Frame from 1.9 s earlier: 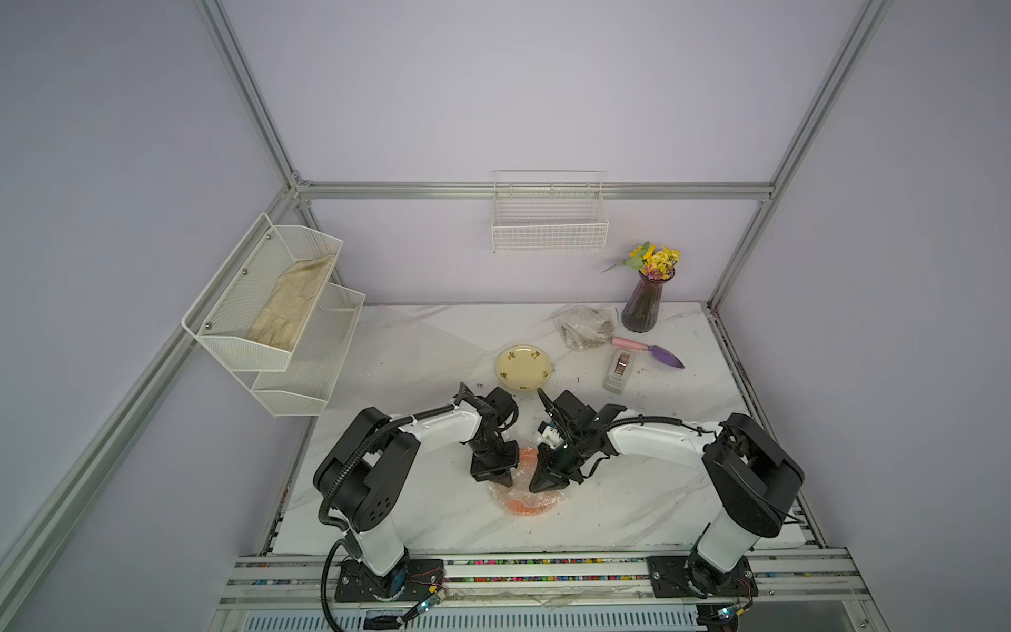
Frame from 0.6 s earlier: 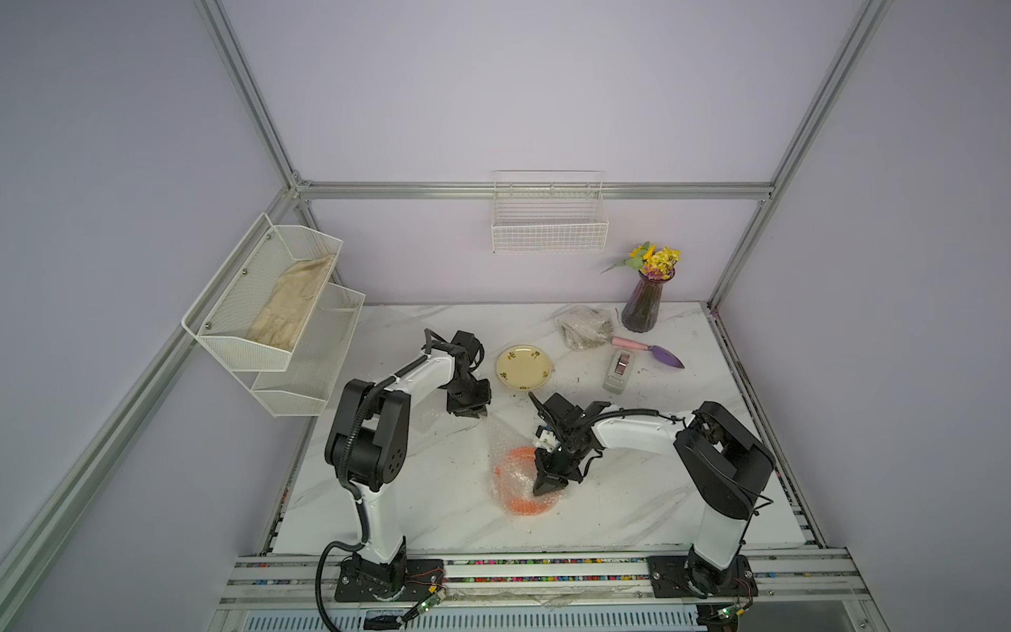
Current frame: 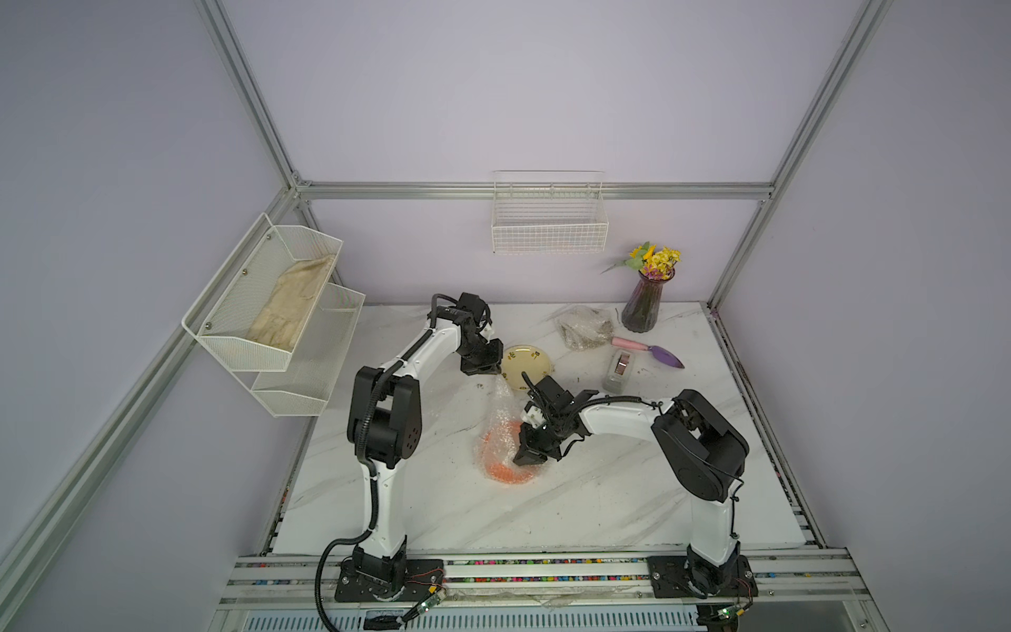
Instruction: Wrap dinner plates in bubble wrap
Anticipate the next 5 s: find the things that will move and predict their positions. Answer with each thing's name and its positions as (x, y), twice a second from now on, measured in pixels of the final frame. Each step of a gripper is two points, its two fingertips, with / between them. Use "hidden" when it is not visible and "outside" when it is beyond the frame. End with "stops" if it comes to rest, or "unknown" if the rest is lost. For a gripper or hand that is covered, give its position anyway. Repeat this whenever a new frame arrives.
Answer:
clear bubble wrap sheet: (510, 434) (510, 444) (512, 444) (517, 442) stops
robot's left gripper: (502, 370)/(502, 370) (528, 420)/(528, 420) (519, 455)/(519, 455) (516, 468)/(516, 468) (519, 469)/(519, 469) (502, 442)/(511, 439) (517, 439)/(518, 439) (518, 449)/(518, 449) (515, 455)/(515, 455) (510, 468)/(511, 468) (510, 470)/(511, 470)
robot's right gripper: (517, 462)/(517, 462) (515, 457)/(515, 457) (515, 456)/(515, 456) (522, 454)/(522, 454) (518, 440)/(518, 440) (523, 446)/(523, 446) (524, 445)/(524, 445) (519, 448)/(519, 448) (527, 473)/(527, 473) (536, 454)/(536, 454) (524, 440)/(524, 440)

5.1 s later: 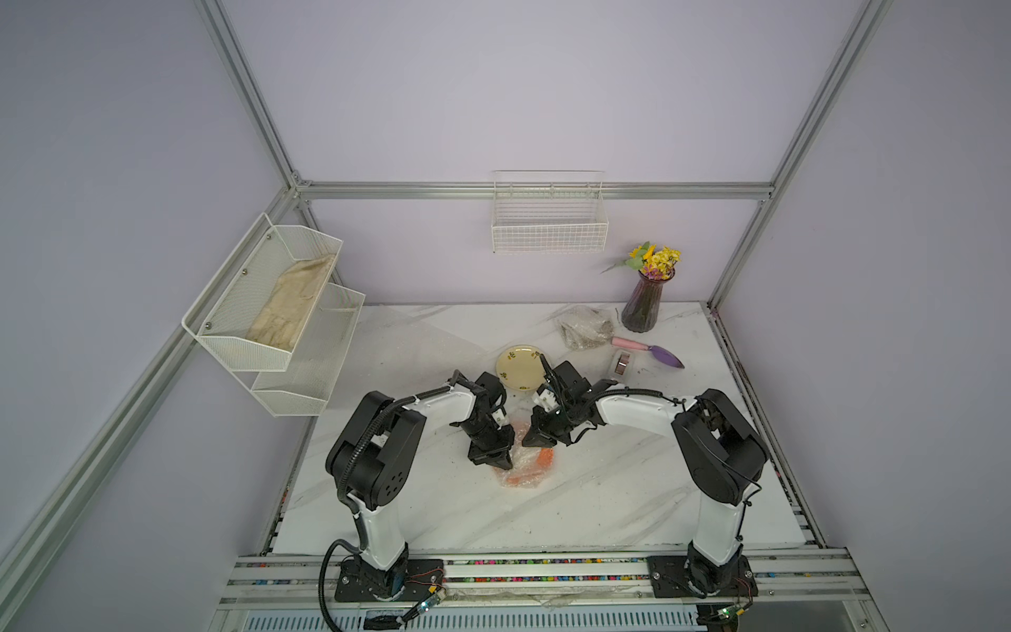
robot's left gripper: (510, 470)/(511, 470) (509, 452)/(514, 451) (516, 455)/(518, 454) (515, 454)/(518, 454) (515, 455)/(518, 454) (516, 453)/(519, 453) (530, 462)/(532, 462) stops
robot's right gripper: (523, 444)/(523, 444) (530, 446)/(530, 446) (538, 437)/(539, 437) (604, 361)/(606, 364) (527, 441)/(527, 441) (538, 454)/(538, 454) (539, 453)/(539, 453) (598, 383)/(602, 388) (632, 365)/(634, 371) (624, 371)/(627, 378) (623, 369)/(626, 377)

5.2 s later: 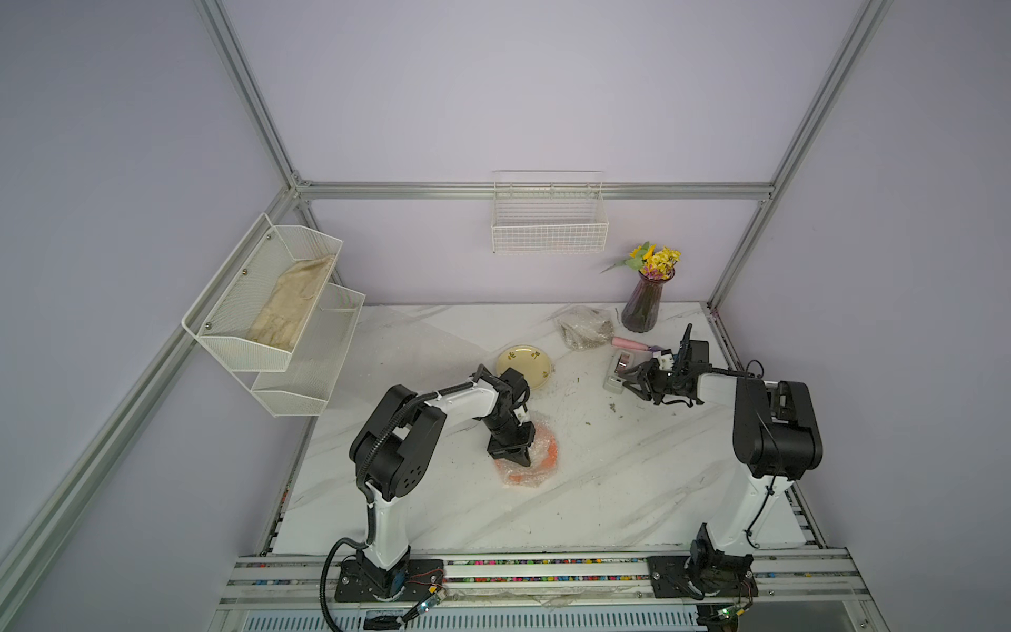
robot's right gripper: (619, 374)/(622, 383) (619, 374)/(622, 382) (613, 368)/(615, 373) (614, 372)/(614, 372) (607, 391)/(607, 391) (598, 433)/(598, 433) (592, 440)/(594, 446) (611, 394)/(619, 405) (610, 389)/(611, 392) (609, 400)/(609, 400) (609, 391)/(609, 391)

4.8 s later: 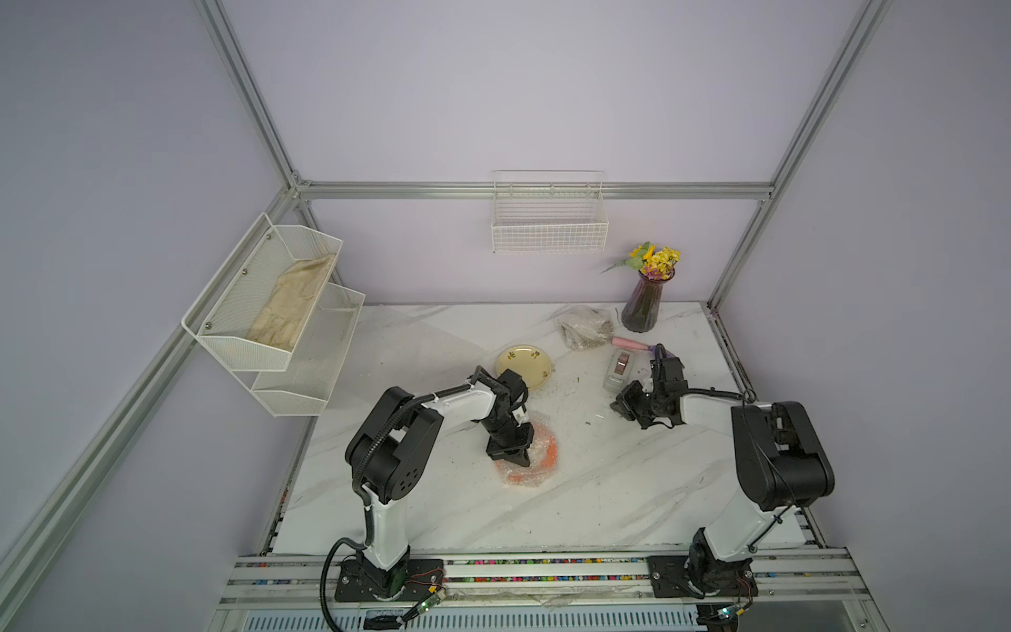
robot's right gripper: (612, 405)/(612, 405) (597, 395)/(597, 395) (563, 454)/(563, 454) (536, 453)/(536, 453) (534, 426)/(534, 426) (538, 426)/(544, 427) (566, 402)/(571, 404) (540, 445)/(540, 445) (549, 435)/(549, 435) (544, 437)/(544, 437) (548, 456)/(548, 456)

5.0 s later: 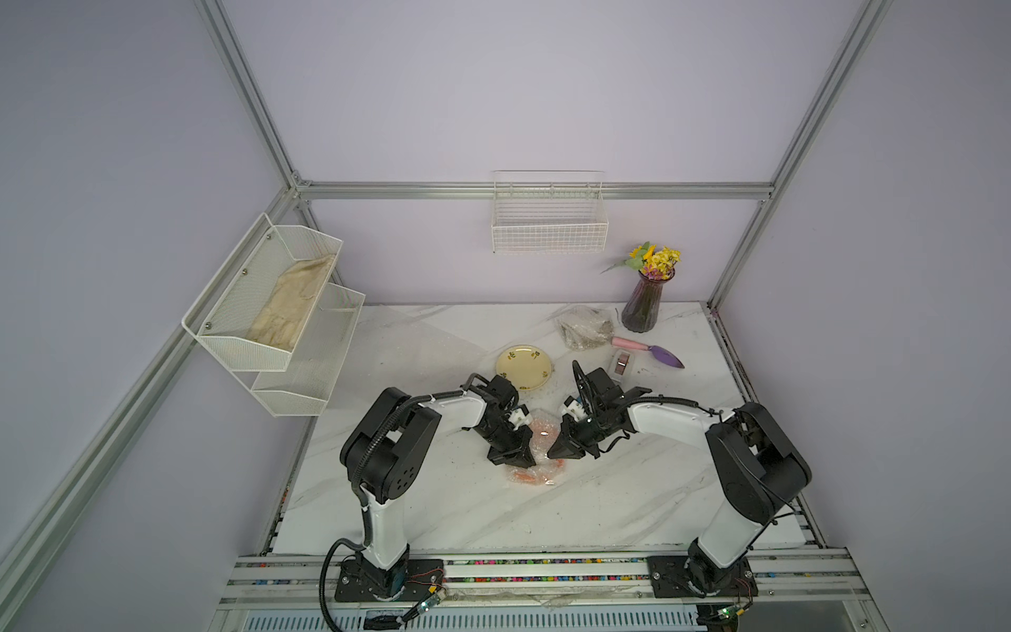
orange plate: (534, 450) (534, 450) (535, 449) (534, 445) (544, 431) (568, 378) (575, 349) (582, 320) stops
clear bubble wrap sheet: (534, 447) (534, 447) (535, 446) (534, 442) (544, 428) (568, 376) (575, 347) (582, 319) stops
clear bubble wrap sheet: (412, 368) (412, 368) (412, 368) (412, 368) (412, 368) (412, 368) (412, 368) (412, 368) (420, 406) (474, 469) (490, 476)
robot's left gripper: (533, 468)/(533, 468) (533, 468)/(533, 468) (536, 465)/(536, 465) (537, 464)/(537, 464) (522, 449)/(534, 444) (474, 390)/(495, 386) (443, 407)/(471, 407) (428, 410)/(455, 409) (460, 439)/(466, 438) (560, 475)/(560, 475) (567, 463)/(586, 470)
robot's right gripper: (548, 456)/(548, 456) (548, 474)/(548, 474) (549, 481)/(562, 491) (543, 467)/(549, 474) (553, 456)/(554, 458) (593, 375)/(594, 377) (589, 332)/(589, 333) (591, 325)/(595, 339) (589, 338)/(595, 352) (569, 359)/(577, 369) (559, 362)/(568, 371)

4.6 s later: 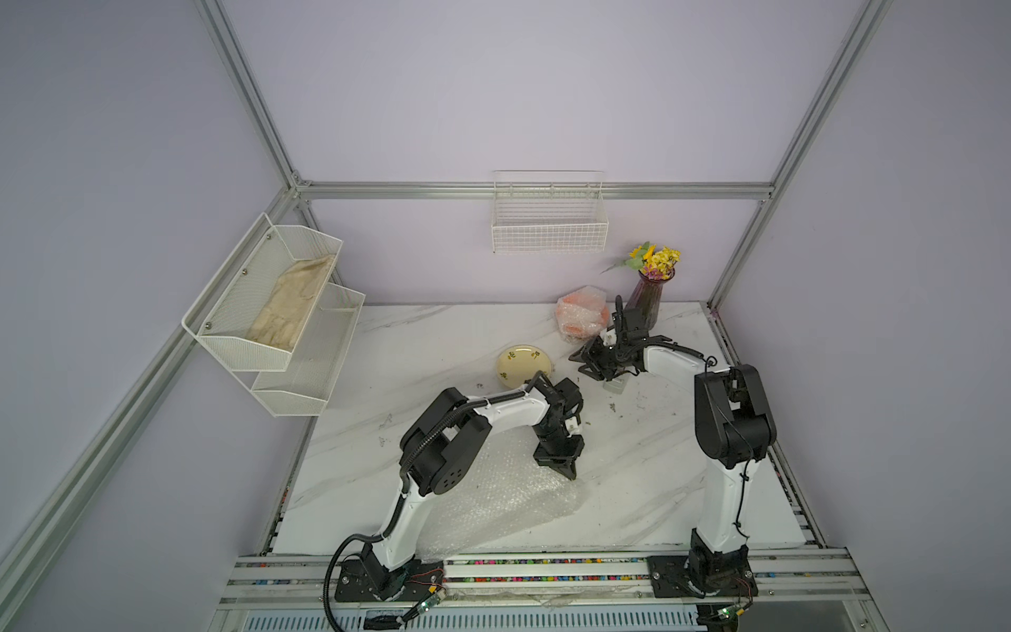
cream patterned plate: (523, 368) (523, 368) (530, 359) (548, 338) (534, 391) (528, 424) (525, 430) stops
clear bubble wrap sheet: (487, 482) (491, 474) (500, 459) (519, 435) (526, 428) (528, 428) (523, 428) (520, 428) (520, 428) (514, 428) (512, 415)
robot's left gripper: (575, 477)/(575, 477) (548, 450)/(568, 456) (471, 481)/(488, 483) (490, 447)/(506, 451) (461, 431)/(479, 432) (471, 453)/(487, 450) (460, 465)/(475, 462) (462, 461)/(478, 458) (461, 463)/(478, 459) (435, 471)/(453, 468) (471, 435)/(485, 434)
robot's right gripper: (569, 358)/(577, 368) (553, 363)/(562, 372) (542, 362)/(543, 363) (570, 344)/(571, 344) (558, 399)/(559, 399) (552, 418)/(562, 422) (557, 428)/(569, 429) (537, 464)/(543, 454) (560, 485)/(559, 473) (553, 471)/(553, 471) (539, 439)/(539, 439)

